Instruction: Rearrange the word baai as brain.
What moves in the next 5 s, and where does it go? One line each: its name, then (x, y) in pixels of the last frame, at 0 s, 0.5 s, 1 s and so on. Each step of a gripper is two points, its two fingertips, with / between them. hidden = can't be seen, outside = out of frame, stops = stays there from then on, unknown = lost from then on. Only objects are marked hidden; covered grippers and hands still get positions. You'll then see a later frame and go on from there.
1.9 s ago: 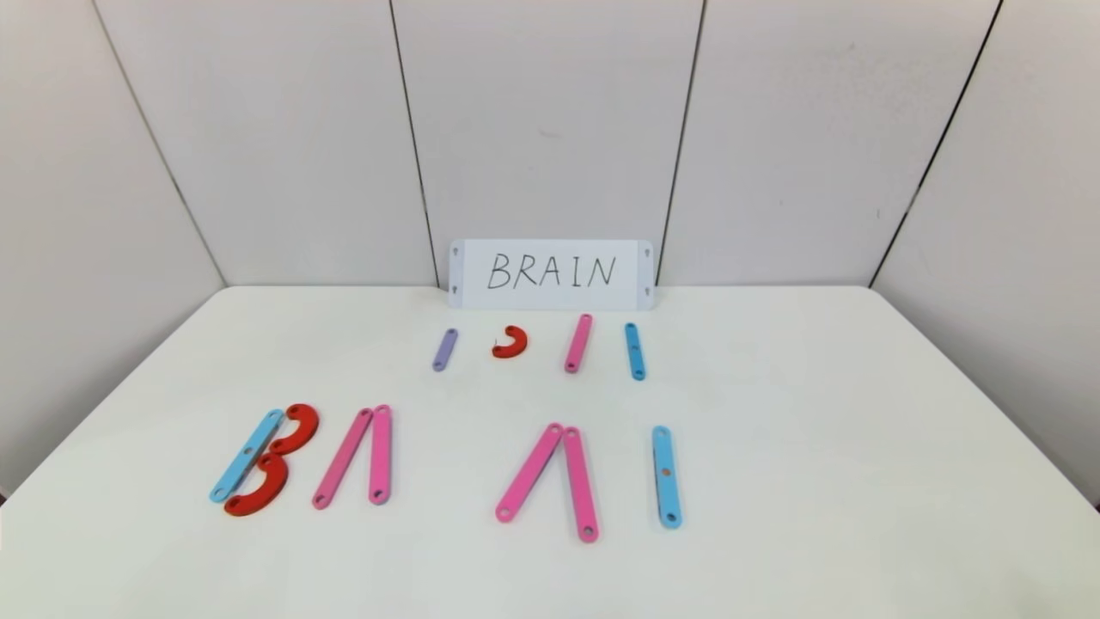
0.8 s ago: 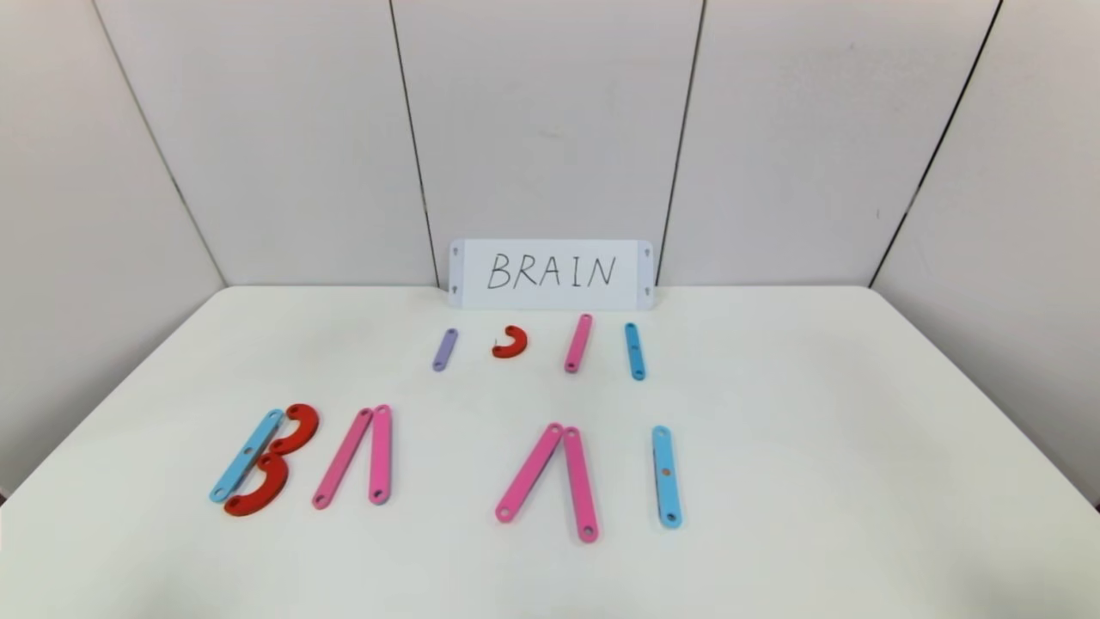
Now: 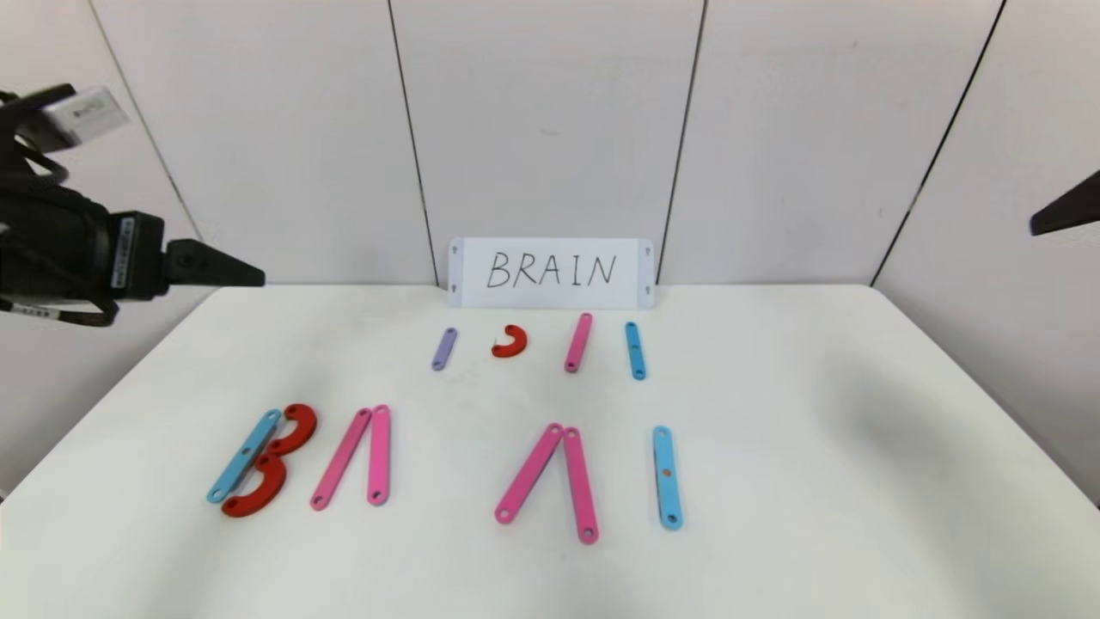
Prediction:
robot's left gripper: (156, 279)/(248, 273) (203, 345)/(286, 339) (266, 380)/(343, 381) (260, 418)/(339, 426) (278, 427)/(353, 435) (286, 441)/(359, 452) (279, 446)/(352, 464) (286, 451)/(358, 469) (311, 462)/(380, 483) (304, 449)/(374, 466) (301, 440)/(372, 458)
robot's right gripper: (1062, 216)/outside (918, 276)/(1026, 293) (853, 303)/(947, 319) (835, 311)/(925, 329) stops

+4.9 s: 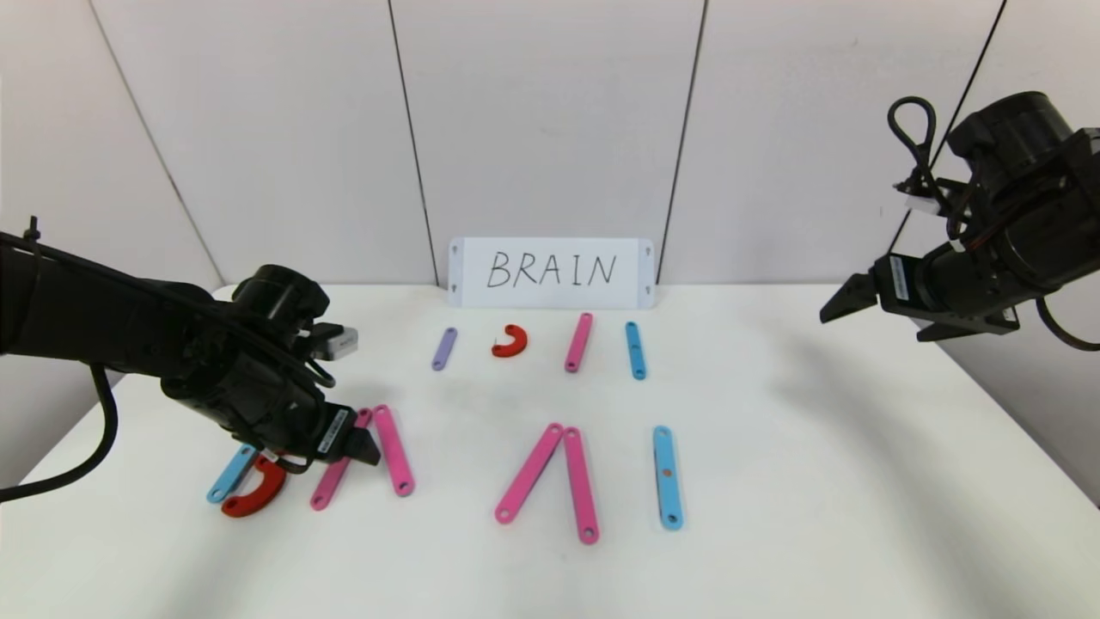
long pink plastic strip: (342, 457) (342, 457) (342, 457) (342, 457) (342, 457) (340, 417) (338, 370) (324, 322) (292, 309) (290, 329) (297, 341)
robot's left gripper: (301, 441)/(371, 458) (303, 443)/(373, 461) (306, 448)/(375, 466) (307, 451)/(375, 469) (327, 456)/(355, 463) (334, 459)/(344, 461) (347, 397)/(356, 398) (319, 327)/(328, 328) (280, 315)/(290, 315) (287, 335)/(296, 335) (282, 340)/(314, 338)

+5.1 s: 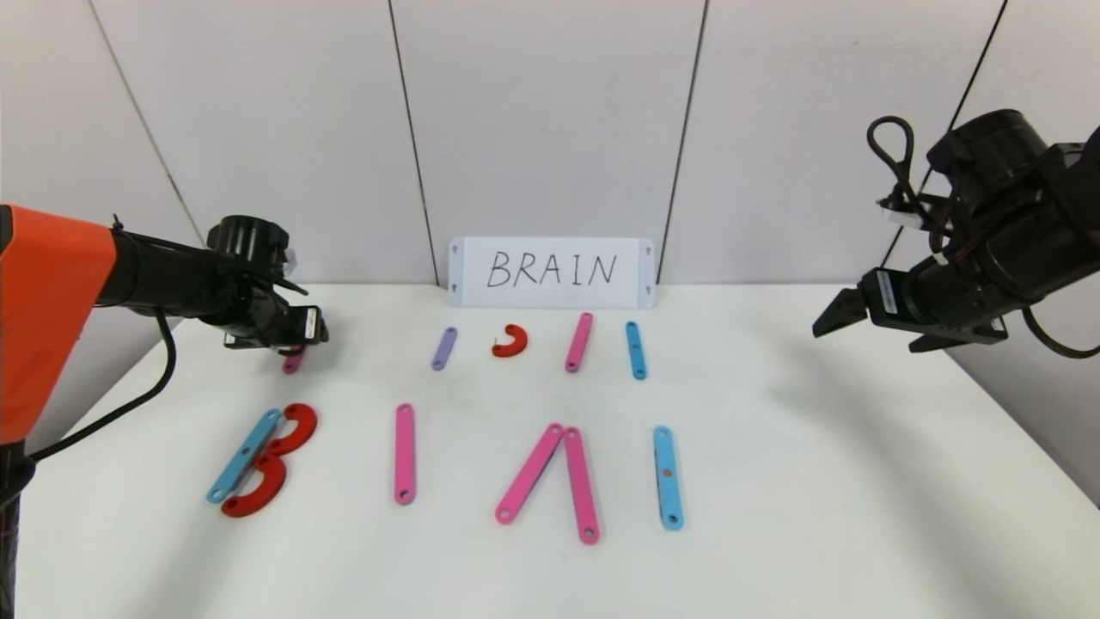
long pink plastic strip: (406, 454) (406, 454) (406, 454) (406, 454) (406, 454) (406, 454) (406, 454) (410, 437) (418, 408) (428, 377) (479, 354)
robot's left gripper: (276, 341)/(323, 338) (298, 355)/(368, 344) (324, 394)/(405, 381) (334, 431)/(418, 419) (344, 447)/(426, 438) (354, 452)/(435, 442) (361, 455)/(427, 448) (387, 454)/(400, 453) (397, 435)/(409, 434) (420, 382)/(431, 382) (482, 351)/(493, 352)
robot's right gripper: (826, 329)/(914, 344) (829, 329)/(919, 343) (829, 328)/(918, 341) (831, 326)/(922, 339) (834, 322)/(925, 336) (836, 322)/(928, 335) stops

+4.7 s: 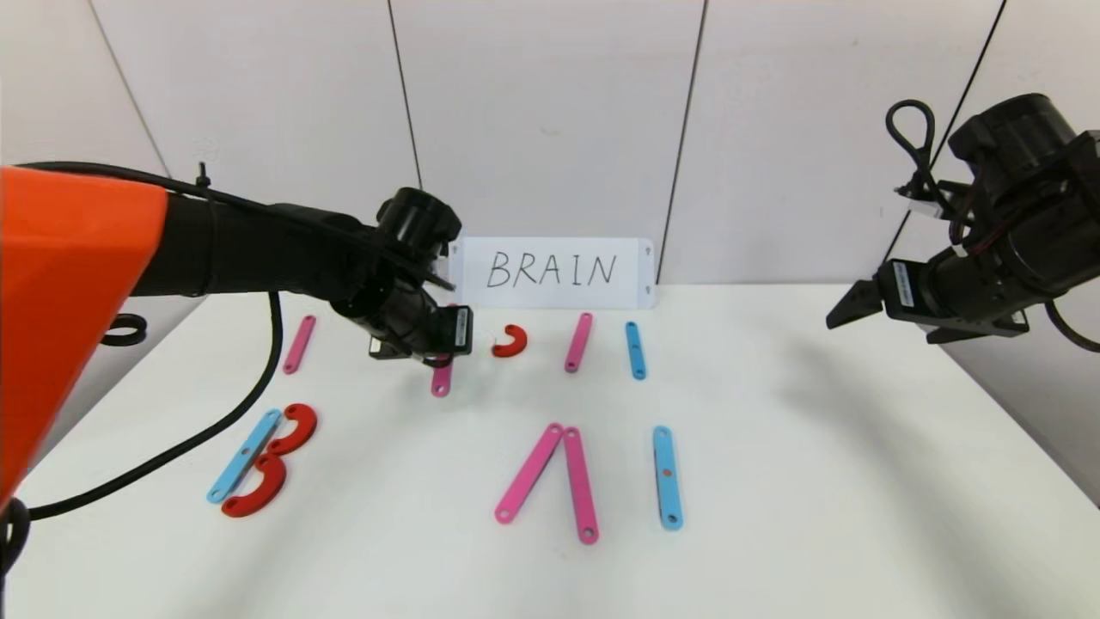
long pink plastic strip: (445, 351) (496, 355) (527, 361) (531, 368) (535, 376) stops
robot's left gripper: (436, 355)/(447, 355) (498, 355)/(508, 355) (529, 366)/(539, 367) (530, 372)/(539, 374) (518, 370)/(550, 376) (468, 337)/(535, 343) (335, 329)/(409, 327) (224, 331)/(304, 325) (238, 343)/(311, 335) (251, 348)/(319, 340) (258, 348)/(324, 340)

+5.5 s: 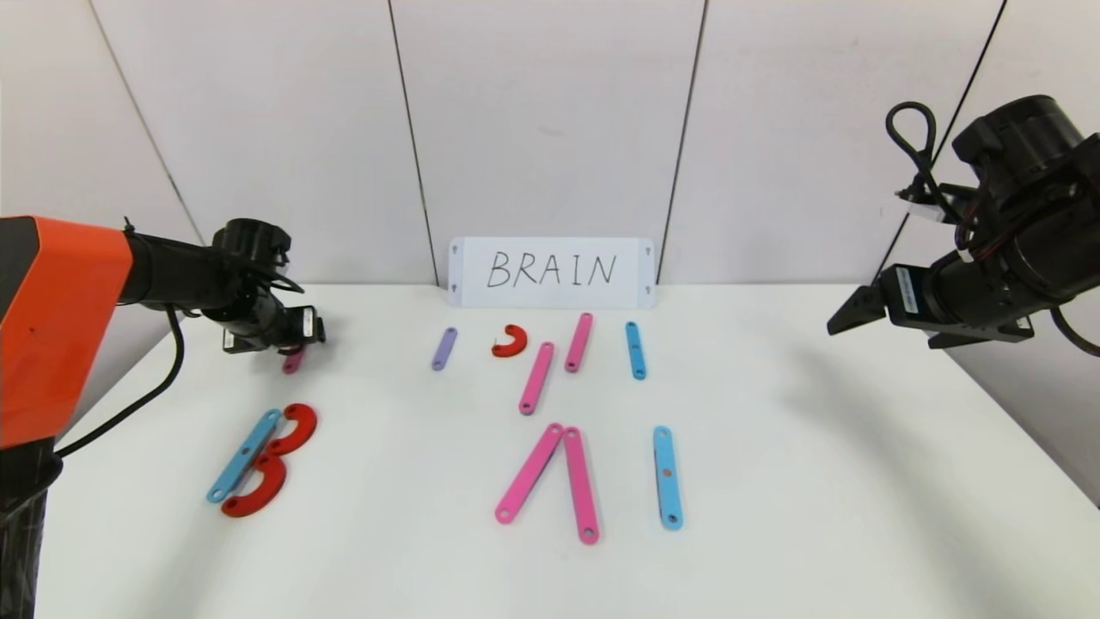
long pink plastic strip: (299, 344) (301, 345) (303, 342) (302, 331) (291, 394) (299, 442) (313, 457) (326, 469) (333, 469) stops
robot's left gripper: (266, 348)/(320, 341) (299, 351)/(311, 349) (299, 336)/(308, 334) (299, 317)/(309, 315) (289, 390)/(300, 389) (301, 439)/(312, 440) (310, 448)/(321, 449) (325, 459)/(335, 460) (333, 458)/(343, 459) (330, 462)/(358, 464) (318, 395)/(390, 400)

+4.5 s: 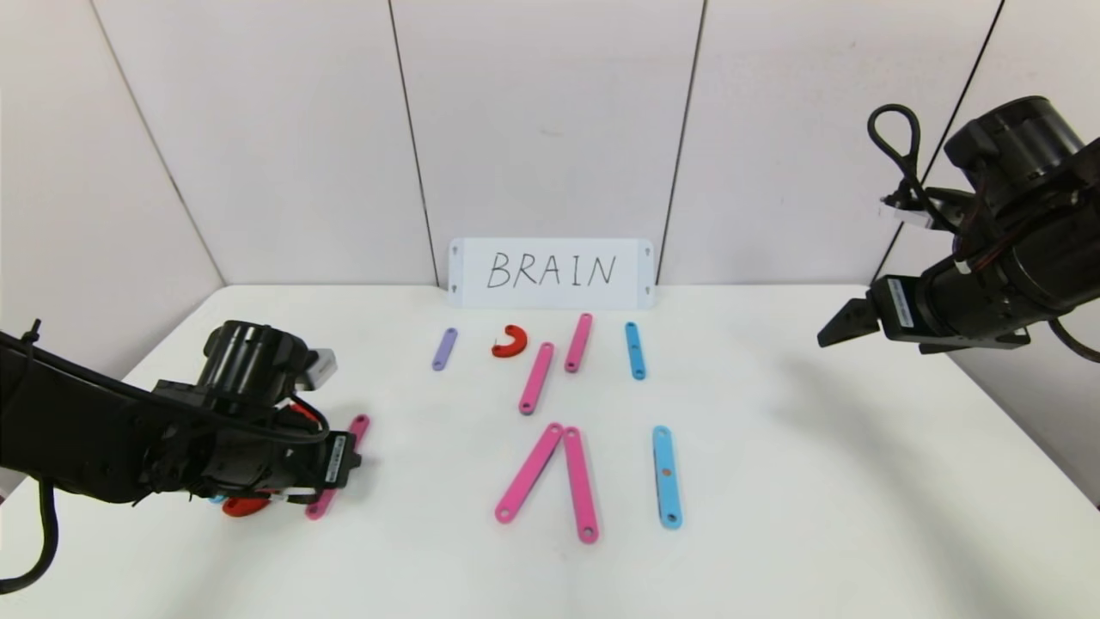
robot's left gripper: (331, 462)/(355, 464) (317, 401)/(389, 406) (385, 323)/(451, 328) (439, 316)/(498, 323) (471, 327)/(529, 337) (477, 334)/(533, 344) (477, 335)/(532, 345) (474, 334)/(529, 343) (477, 333)/(531, 345) (472, 334)/(527, 348) (487, 318)/(544, 331)

